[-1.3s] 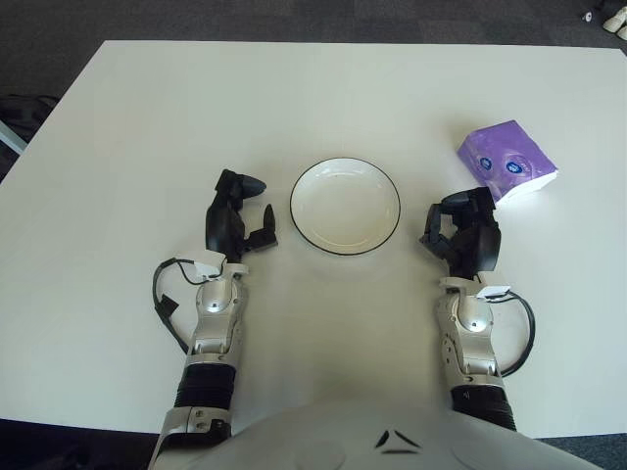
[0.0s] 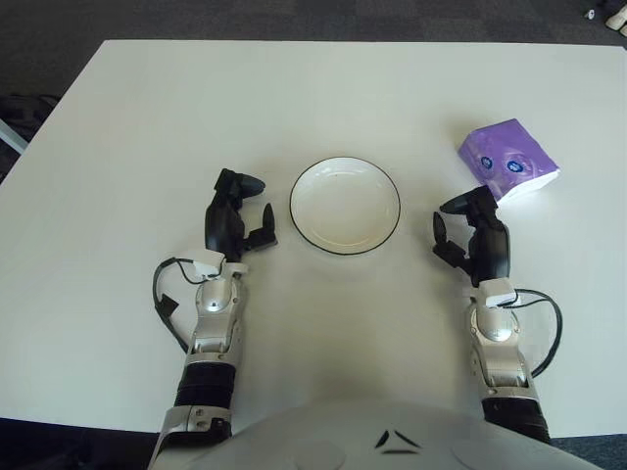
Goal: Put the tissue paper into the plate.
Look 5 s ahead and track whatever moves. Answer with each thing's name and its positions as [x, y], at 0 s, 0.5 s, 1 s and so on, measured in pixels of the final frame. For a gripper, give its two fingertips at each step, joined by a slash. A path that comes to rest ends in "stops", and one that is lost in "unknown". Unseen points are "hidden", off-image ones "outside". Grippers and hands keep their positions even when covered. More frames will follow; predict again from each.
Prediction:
right gripper: [436, 212]/[440, 208] [453, 208]/[473, 171] [469, 203]/[505, 135] [486, 198]/[538, 99] [503, 182]/[559, 80] [522, 169]/[549, 63] [523, 187]/[514, 91] [529, 197]/[496, 114] [531, 198]/[487, 123] [531, 189]/[481, 119] [523, 178]/[473, 111]

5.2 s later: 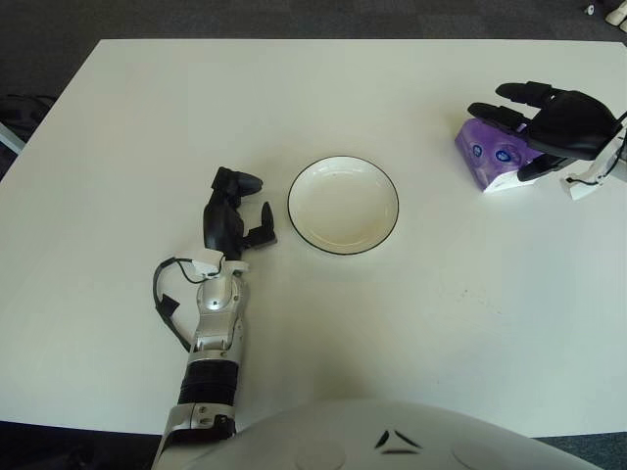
right gripper: [518, 175]/[468, 109] [505, 181]/[456, 118] [492, 187]/[444, 128] [480, 192]/[434, 135] [469, 193]/[435, 132] [462, 193]/[433, 131] [462, 192]/[430, 128] [466, 188]/[433, 120] [473, 183]/[441, 113] [479, 177]/[449, 106] [486, 177]/[458, 105]

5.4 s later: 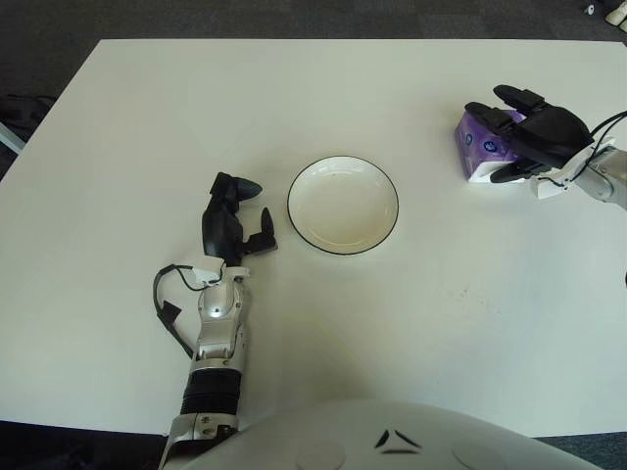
purple tissue pack: [494, 146] [492, 145] [488, 141] [483, 138] [482, 136] [482, 139] [482, 142] [482, 143] [482, 144] [465, 146] [440, 141]
right gripper: [491, 178]/[465, 107] [489, 185]/[465, 114] [481, 185]/[461, 115] [472, 179]/[454, 111] [469, 177]/[449, 111] [468, 177]/[448, 116] [467, 176]/[448, 121] [465, 176]/[451, 124] [464, 176]/[454, 126] [442, 171]/[448, 129] [426, 158]/[441, 119]

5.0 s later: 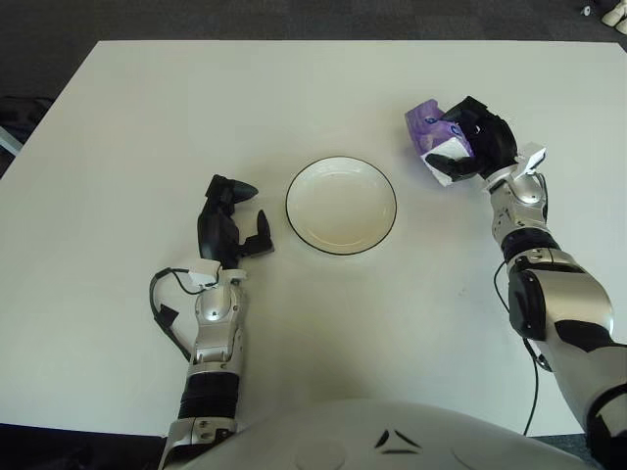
purple tissue pack: [440, 141] [431, 140] [415, 141] [392, 138] [381, 141] [376, 139] [370, 137] [358, 174] [353, 184] [349, 197] [345, 199]
right gripper: [426, 158]/[441, 119] [427, 150]/[445, 118] [417, 152]/[432, 120] [397, 158]/[412, 120] [390, 172]/[406, 131] [387, 174]/[405, 138] [383, 176]/[404, 144] [379, 206]/[388, 177] [376, 214]/[382, 186] [374, 222]/[374, 198] [368, 223]/[361, 202]

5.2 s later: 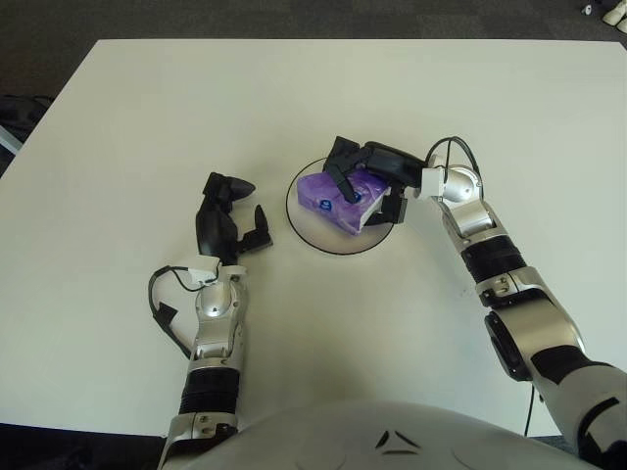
right gripper: [364, 222]/[355, 202] [366, 228]/[321, 177] [367, 233]/[294, 155] [368, 230]/[292, 144] [375, 186]/[324, 76] [393, 156]/[376, 113] [414, 144]/[400, 123] [431, 151]/[419, 141] [446, 170]/[436, 163] [449, 170]/[439, 164] [449, 166]/[440, 159]

